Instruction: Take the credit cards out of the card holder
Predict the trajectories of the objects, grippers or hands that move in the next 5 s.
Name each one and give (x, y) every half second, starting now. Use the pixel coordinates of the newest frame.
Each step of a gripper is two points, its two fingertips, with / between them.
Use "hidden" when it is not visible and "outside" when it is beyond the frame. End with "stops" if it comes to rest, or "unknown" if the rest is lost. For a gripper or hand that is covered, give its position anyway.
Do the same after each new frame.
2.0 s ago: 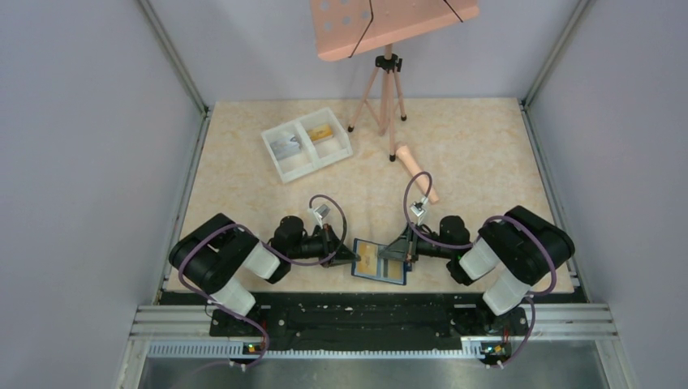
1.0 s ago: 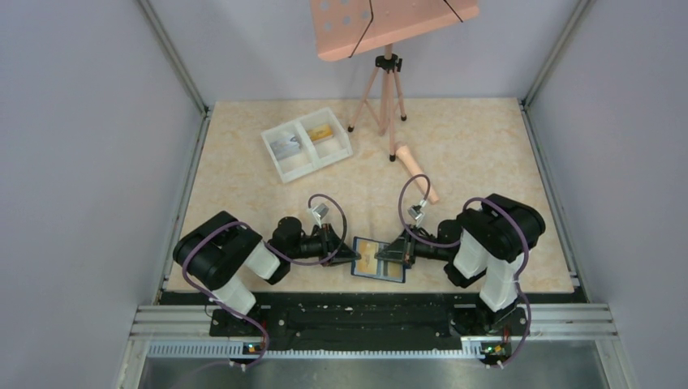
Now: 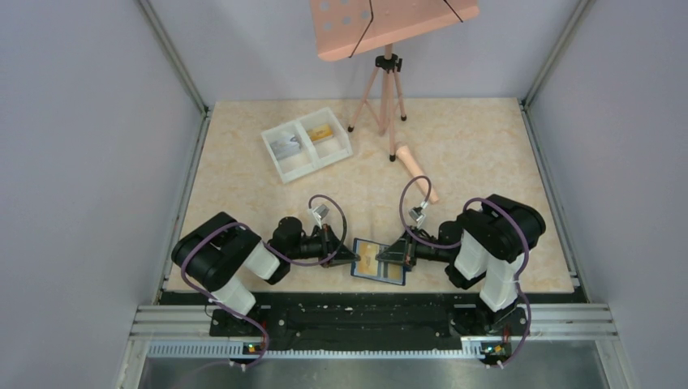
gold credit card: (367, 259) (368, 259) (370, 261) (370, 261) (371, 261) (372, 259) (372, 259) (371, 256) (381, 250) (383, 244) (379, 249)
robot's left gripper: (360, 257)/(360, 257) (360, 257)/(360, 256) (358, 258)/(358, 258) (358, 258)/(358, 258) (358, 258)/(358, 258) (354, 256)/(354, 256) (354, 256)/(354, 256) (353, 255)/(353, 255) (351, 255)/(351, 255) (344, 246)/(352, 241) (337, 227)/(347, 227)
robot's right gripper: (375, 256)/(375, 257) (376, 257)/(376, 257) (378, 258)/(379, 259) (379, 258)/(379, 258) (380, 259)/(380, 259) (381, 257)/(381, 257) (379, 255)/(379, 255) (378, 253)/(378, 253) (387, 239)/(387, 239) (391, 234)/(391, 234) (383, 238)/(383, 238)

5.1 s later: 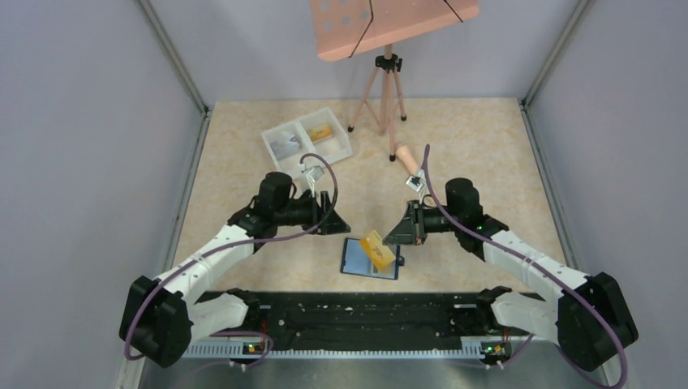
gold credit card: (377, 250) (375, 255) (374, 254) (374, 253) (355, 226) (325, 181) (305, 134) (311, 122) (316, 125) stops
robot's left gripper: (341, 227)/(350, 228) (351, 232)/(356, 233) (359, 236)/(363, 237) (362, 237)/(364, 238) (363, 235)/(363, 235) (314, 178)/(314, 178) (295, 132)/(295, 132) (302, 121)/(302, 121) (305, 122)/(305, 122) stops
robot's right gripper: (383, 241)/(383, 241) (380, 245)/(380, 245) (379, 243)/(379, 243) (378, 243)/(378, 243) (377, 240)/(378, 239) (385, 224)/(396, 218) (388, 222)/(401, 217) stops

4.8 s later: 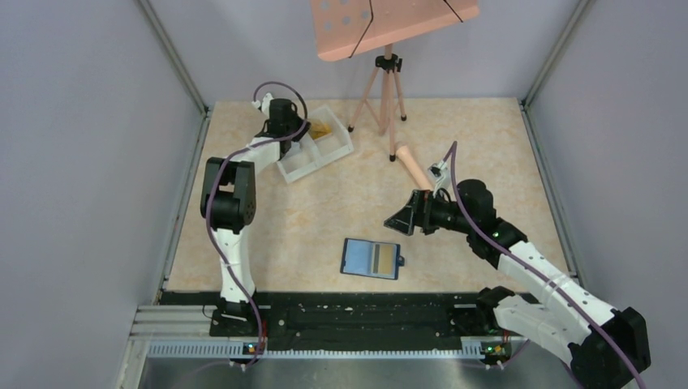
robot's left gripper: (308, 124)/(308, 124) (306, 125)/(306, 125) (305, 125)/(307, 124) (300, 122)/(303, 118) (296, 120)/(300, 116) (316, 186)/(322, 183) (327, 241)/(333, 239) (344, 248)/(349, 247) (354, 254)/(358, 253) (352, 257)/(355, 256) (351, 260)/(354, 259)
robot's right gripper: (385, 222)/(402, 219) (385, 222)/(402, 219) (385, 222)/(402, 219) (384, 222)/(402, 220) (384, 222)/(401, 221) (390, 230)/(403, 234) (393, 246)/(399, 249) (385, 251)/(395, 255) stops

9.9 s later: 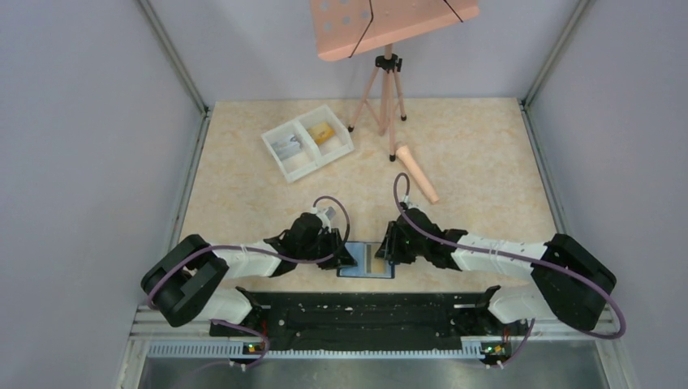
robot's left gripper: (353, 264)/(356, 263) (352, 265)/(356, 264) (342, 264)/(347, 262) (343, 265)/(348, 263) (346, 264)/(349, 264) (346, 264)/(349, 264) (345, 265)/(348, 264) (341, 264)/(345, 263) stops
robot's right gripper: (376, 256)/(383, 257) (370, 253)/(377, 254) (379, 259)/(387, 260) (378, 257)/(385, 258) (373, 255)/(380, 257) (364, 250)/(370, 252) stops

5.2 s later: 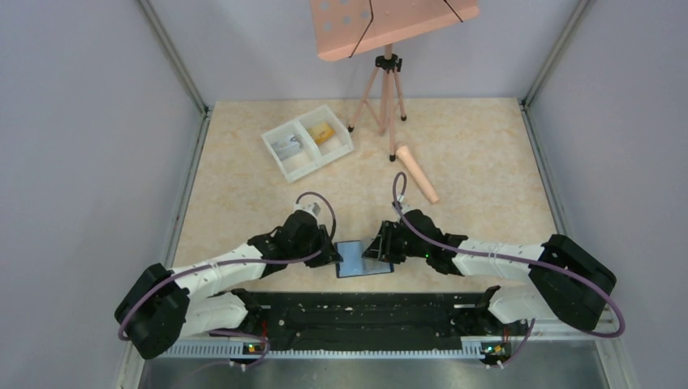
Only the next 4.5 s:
robot's left gripper: (337, 260)/(342, 259) (343, 245)/(352, 242) (347, 242)/(357, 239) (350, 241)/(360, 239) (351, 240)/(360, 238) (352, 240)/(360, 238) (352, 241)/(359, 239) (352, 240)/(359, 238) (351, 242)/(358, 240) (346, 245)/(354, 244)

